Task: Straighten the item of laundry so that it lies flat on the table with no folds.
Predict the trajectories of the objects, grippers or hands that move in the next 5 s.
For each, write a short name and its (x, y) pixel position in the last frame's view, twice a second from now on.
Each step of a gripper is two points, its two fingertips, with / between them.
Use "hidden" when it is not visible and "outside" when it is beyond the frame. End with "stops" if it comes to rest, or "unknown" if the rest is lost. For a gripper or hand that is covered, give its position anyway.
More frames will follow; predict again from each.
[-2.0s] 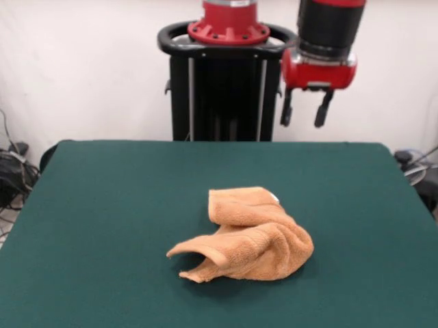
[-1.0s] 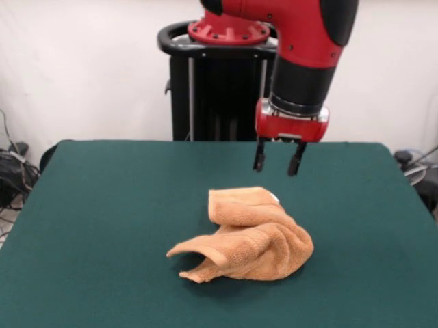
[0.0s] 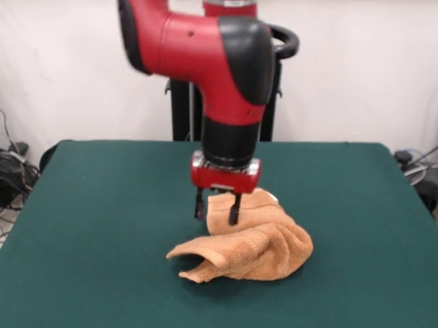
orange towel: (250, 238) (252, 239) (257, 241) (270, 246) stops
gripper: (231, 220)/(208, 217) (229, 233)/(206, 232) (235, 232)/(213, 233) (251, 235)/(228, 236) (253, 236)/(230, 237) (254, 237)/(231, 239) (254, 238)/(231, 240) (250, 239)/(238, 240) (245, 239)/(245, 239) (242, 237)/(242, 237) (233, 219)/(233, 219)

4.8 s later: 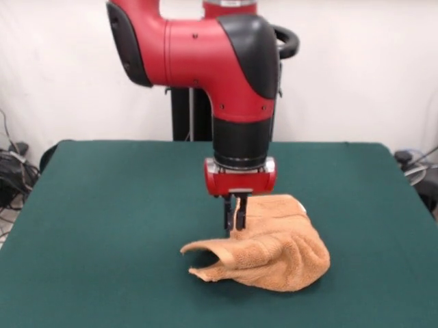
gripper: (238, 229)/(238, 229) (230, 216)/(230, 216) (237, 228)/(211, 229) (229, 240)/(202, 242) (220, 252)/(194, 255) (223, 258)/(199, 264) (227, 259)/(203, 267) (228, 256)/(204, 264) (230, 256)/(207, 264) (232, 258)/(209, 266) (228, 262)/(205, 270)

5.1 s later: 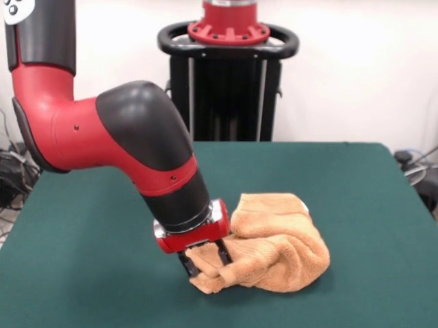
gripper: (227, 264)/(203, 272) (228, 265)/(205, 273) (228, 265)/(205, 273) (221, 271)/(221, 271) (222, 271)/(222, 271) (235, 265)/(213, 273) (236, 265)/(213, 274) (240, 265)/(218, 273) (245, 264)/(222, 273) (250, 278)/(227, 286) (250, 276)/(226, 283)

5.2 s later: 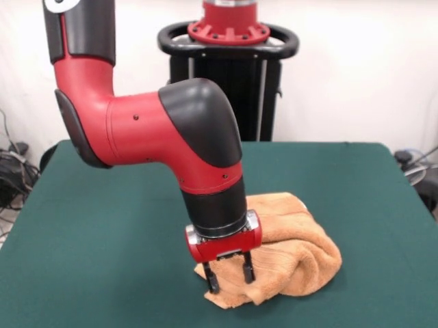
orange towel: (271, 251) (271, 253) (270, 254) (270, 256) (270, 256) (270, 253) (270, 248) (261, 244) (238, 236) (219, 227) (209, 222)
gripper: (249, 280)/(225, 288) (249, 285)/(225, 292) (249, 288)/(225, 295) (241, 297)/(241, 297) (241, 297)/(241, 297) (240, 292)/(240, 292) (239, 261)/(239, 261) (228, 211)/(228, 211) (215, 174)/(215, 174) (197, 156)/(197, 156) (187, 148)/(187, 148)

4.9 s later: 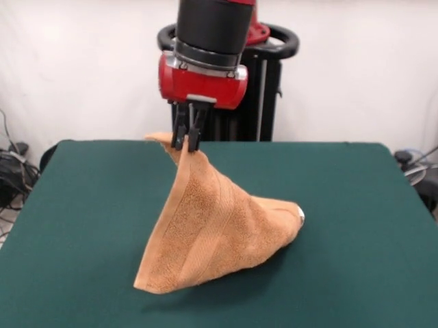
orange towel: (212, 223) (197, 215) (162, 207) (138, 195) (134, 185) (128, 173) (103, 173) (82, 174) (69, 176) (61, 178) (50, 180)
gripper: (187, 149)/(187, 149) (191, 130)/(191, 130) (166, 103)/(166, 103) (148, 84)/(148, 84) (148, 70)/(148, 70) (145, 58)/(145, 58) (127, 47)/(127, 47) (92, 33)/(92, 33) (65, 29)/(65, 29) (55, 29)/(55, 29) (47, 29)/(47, 29)

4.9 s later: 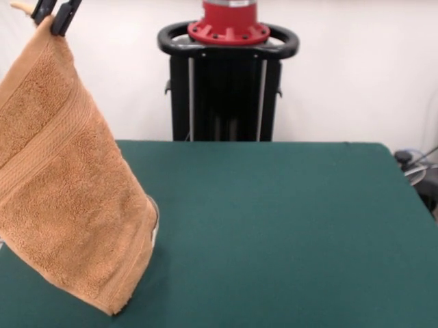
orange towel: (55, 179) (32, 183) (18, 188) (14, 198) (11, 215) (5, 233) (7, 245) (14, 258) (58, 260) (98, 258) (116, 250)
gripper: (50, 29)/(50, 29) (25, 21)/(25, 21) outside outside outside outside outside outside (96, 133)/(96, 133) (133, 134)/(133, 134) (149, 136)/(149, 136)

